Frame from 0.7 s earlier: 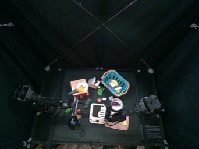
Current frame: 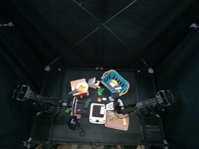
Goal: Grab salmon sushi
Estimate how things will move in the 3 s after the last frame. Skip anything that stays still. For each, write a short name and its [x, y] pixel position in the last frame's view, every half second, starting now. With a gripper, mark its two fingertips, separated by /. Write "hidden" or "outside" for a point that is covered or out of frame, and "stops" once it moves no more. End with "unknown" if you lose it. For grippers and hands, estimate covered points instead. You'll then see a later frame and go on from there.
robot's left gripper: [86, 103]/[85, 111] [88, 91]/[89, 97] [88, 88]/[90, 95] [86, 87]/[88, 94] stops
robot's right gripper: [106, 99]/[113, 98] [118, 84]/[124, 83] [116, 86]/[120, 81] [116, 87]/[119, 82] [116, 90]/[118, 84] [115, 90]/[117, 85] [115, 90]/[116, 85]

